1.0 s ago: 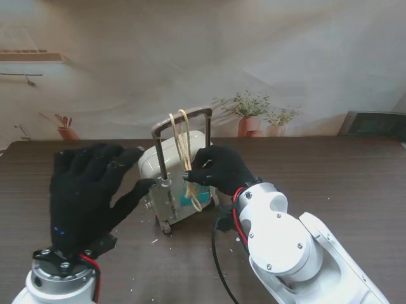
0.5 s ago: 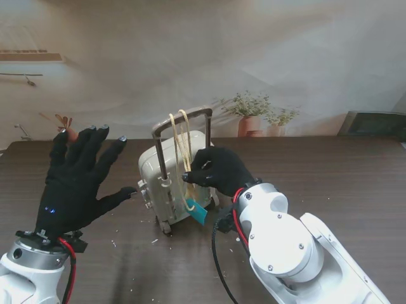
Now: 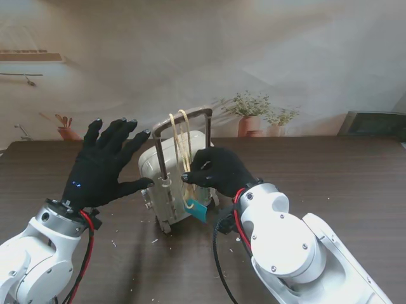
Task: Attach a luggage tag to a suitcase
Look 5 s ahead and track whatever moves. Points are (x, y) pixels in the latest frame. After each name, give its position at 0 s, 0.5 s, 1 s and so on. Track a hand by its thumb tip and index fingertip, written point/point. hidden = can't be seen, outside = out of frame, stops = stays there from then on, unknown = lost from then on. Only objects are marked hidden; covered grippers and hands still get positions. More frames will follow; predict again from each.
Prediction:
teal luggage tag: (196, 210) (195, 211) (196, 201) (195, 185) (192, 169) (187, 149) (183, 144) stops
beige cord loop: (183, 157) (183, 157) (184, 154) (189, 155) (196, 162) (196, 166) (193, 167) (188, 165) (189, 164) (187, 164) (184, 163)
left hand: (152, 184)/(148, 132) (158, 181)/(160, 141) (164, 176)/(169, 143) (167, 176)/(172, 146) (167, 178)/(171, 148) (166, 180)/(168, 149) (166, 181)/(163, 148) (166, 185)/(163, 151) (161, 193)/(157, 153) (148, 204)/(142, 154) (148, 225)/(141, 179)
right hand: (183, 177)/(192, 172) (184, 179)/(192, 174) (188, 187)/(196, 181) (200, 202)/(207, 197) (221, 226)/(227, 220) (226, 240)/(230, 233) (223, 244)/(227, 237) (222, 239)/(225, 227) (225, 221)/(227, 203) (232, 195)/(235, 173) (238, 190)/(241, 163)

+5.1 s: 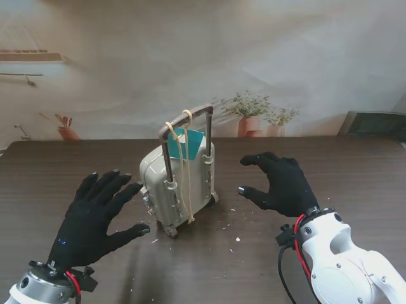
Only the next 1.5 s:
left hand: (148, 230)/(141, 184) (144, 237)/(136, 194) (147, 230)/(138, 190) (150, 224)/(140, 185)
right hand: (239, 190)/(242, 161) (232, 208)/(233, 180) (232, 210)/(235, 183) (233, 212)/(237, 186)

